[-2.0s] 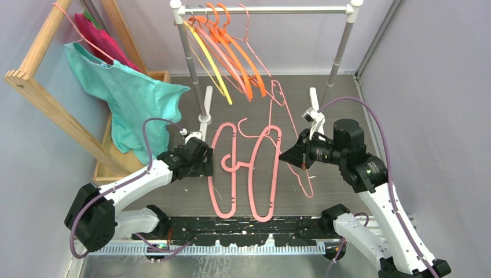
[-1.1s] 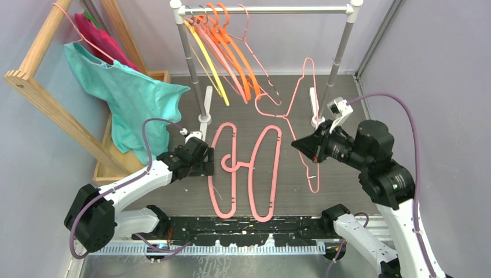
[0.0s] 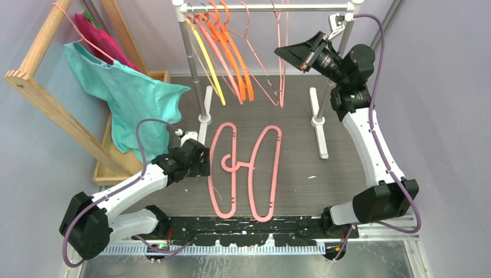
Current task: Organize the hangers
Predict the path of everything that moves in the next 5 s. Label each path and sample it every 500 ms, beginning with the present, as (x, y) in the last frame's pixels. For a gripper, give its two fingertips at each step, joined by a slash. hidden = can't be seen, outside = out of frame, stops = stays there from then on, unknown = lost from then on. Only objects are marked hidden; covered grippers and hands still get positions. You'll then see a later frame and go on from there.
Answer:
pink wire hanger: (282, 45) (276, 54) (268, 62) (251, 63) (237, 61) (235, 59) (235, 58) (233, 59) (231, 58) (233, 58) (235, 57)
thick pink plastic hanger: (260, 172) (260, 172) (260, 172) (260, 172) (260, 172) (260, 172) (260, 172) (260, 172) (260, 172) (259, 171) (266, 151)
yellow hanger: (206, 59) (205, 60) (203, 61) (198, 63) (197, 63) (194, 62) (195, 60) (192, 61) (187, 61) (182, 60) (177, 58)
slim pink hanger: (219, 56) (218, 58) (215, 59) (210, 61) (209, 61) (205, 60) (203, 59) (200, 61) (196, 61) (193, 60) (191, 59)
orange hanger: (224, 51) (222, 54) (221, 56) (217, 58) (215, 58) (212, 57) (210, 55) (206, 56) (202, 55) (200, 53) (198, 52)
orange hanger: (235, 51) (233, 53) (231, 55) (226, 57) (222, 58) (218, 57) (218, 55) (216, 55) stops
pink wire hanger: (248, 58) (246, 59) (245, 60) (239, 63) (230, 62) (226, 61) (226, 58) stops
robot's right gripper: (275, 50)/(275, 50) (271, 60)/(271, 61) (261, 69)/(261, 69) (248, 70)/(249, 70) (234, 71)/(234, 71) (224, 71)/(224, 72) (224, 83)/(232, 85) (249, 92)/(262, 90) (253, 183)/(265, 179) (244, 185)/(256, 182) (256, 175)/(258, 175)

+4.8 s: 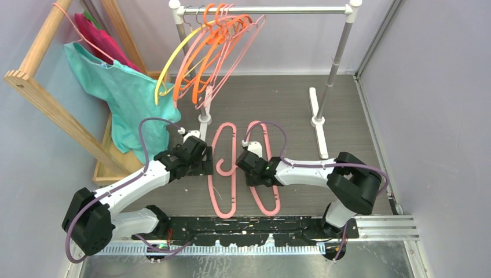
pink wire hanger: (236, 57) (234, 58) (231, 56) (228, 57) (227, 56) (227, 55) (229, 55) (231, 60) (236, 61) (244, 60) (246, 59)
thick pink plastic hanger: (257, 168) (286, 113) (271, 70) (259, 50) (255, 42) (255, 38) (252, 38) (254, 52) (258, 53) stops
yellow hanger: (176, 58) (177, 58) (181, 58) (183, 59) (185, 59) (187, 58) (187, 59) (190, 62) (193, 63) (197, 63) (204, 62)
slim pink hanger: (190, 59) (192, 58) (191, 59) (192, 59) (194, 59) (196, 58) (197, 59) (201, 62) (207, 62) (212, 62) (214, 61)
orange hanger: (197, 52) (199, 51) (197, 51) (198, 51) (200, 51) (202, 52) (203, 52) (207, 57) (214, 57) (222, 55) (221, 55)
orange hanger: (215, 52) (215, 51) (213, 50) (212, 51) (212, 50) (212, 50) (212, 51) (217, 56) (224, 56) (232, 54) (234, 53)
pink wire hanger: (225, 56) (224, 56) (222, 55) (220, 55) (220, 55) (220, 54) (221, 55) (225, 59) (231, 60) (239, 60) (242, 59)
robot's left gripper: (188, 169)/(210, 169) (187, 170)/(209, 169) (187, 171)/(209, 170) (186, 172)/(208, 171) (186, 172)/(208, 171) (185, 172)/(207, 172) (186, 171)/(208, 172) (188, 167)/(210, 167) (186, 157)/(209, 157) (180, 161)/(203, 159) (174, 166)/(196, 161)
robot's right gripper: (250, 180)/(252, 179) (271, 128)/(274, 128) (252, 84)/(254, 84) (247, 63)/(249, 64) (247, 56)/(249, 58) (246, 50)/(247, 52) (245, 49)/(245, 51) (256, 63)/(264, 69) (260, 128)/(275, 129) (229, 171)/(241, 165) (204, 180)/(215, 173)

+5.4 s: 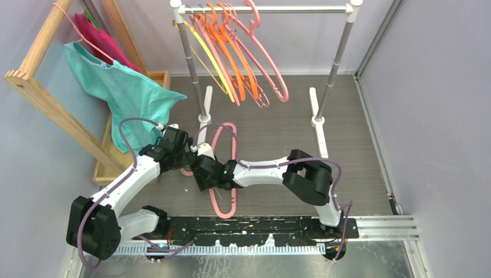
thick pink plastic hanger: (220, 170) (226, 165) (242, 159) (277, 140) (289, 135) (297, 122) (306, 110) (293, 85) (298, 66) (294, 51) (292, 44)
robot's right gripper: (201, 182)/(213, 176) (215, 174)/(222, 172) (238, 174)/(239, 174) (270, 146)/(272, 145) (280, 145)/(283, 145) (297, 144)/(300, 143) (295, 124)/(298, 124) (283, 97)/(286, 96) (293, 75)/(295, 76) (290, 56)/(290, 57) (290, 44)/(290, 46)

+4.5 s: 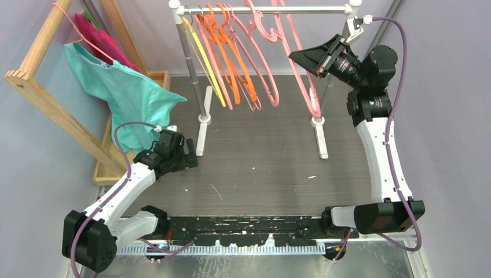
pink wire hanger: (243, 59) (243, 59) (242, 56) (242, 59) (240, 62) (240, 67) (245, 74) (245, 68) (247, 69) (249, 68) (243, 67)
thick pink plastic hanger: (254, 56) (254, 55) (255, 51) (257, 54) (252, 57) (254, 66) (263, 72) (268, 66) (262, 69) stops
thick pink plastic hanger: (294, 50) (292, 43) (292, 48) (290, 53) (285, 57) (321, 50) (333, 57) (324, 62) (300, 76) (302, 74) (295, 73)
yellow hanger: (206, 61) (205, 61) (205, 58) (206, 61) (203, 62) (209, 68) (216, 70) (209, 65) (209, 67) (209, 66) (199, 64)
slim pink hanger: (214, 59) (213, 60) (214, 57) (216, 60) (213, 62) (217, 68) (221, 71) (215, 66) (215, 67) (218, 67) (213, 67)
orange hanger: (222, 55) (221, 55) (221, 52) (222, 55) (220, 57) (225, 64) (229, 67) (225, 62) (225, 64) (229, 62) (222, 63)
orange hanger: (234, 53) (233, 53) (234, 50) (234, 54) (229, 57) (232, 64) (235, 69) (234, 63) (234, 65) (241, 64) (234, 64)
pink wire hanger: (239, 59) (238, 59) (238, 56) (238, 59) (233, 62) (237, 67) (241, 73) (240, 68) (243, 69) (246, 68) (241, 67)
white and metal clothes rack: (264, 75) (264, 75) (264, 72) (266, 74) (266, 76) (272, 83) (279, 91) stops
robot's left gripper: (174, 167)/(196, 162) (174, 168)/(196, 162) (175, 167)/(196, 162) (175, 167)/(197, 162) (176, 165)/(198, 160) (186, 161)/(207, 159) (189, 160)/(210, 159) (191, 156)/(212, 155) stops
robot's right gripper: (290, 55)/(291, 56) (290, 43)/(290, 45) (293, 45)/(292, 47) (293, 49)/(293, 56) (297, 61)/(308, 72) (292, 101)/(312, 106) (290, 99)/(310, 104) (293, 100)/(315, 106) (308, 82)/(330, 91) (326, 80)/(350, 93) (330, 96)/(356, 107)

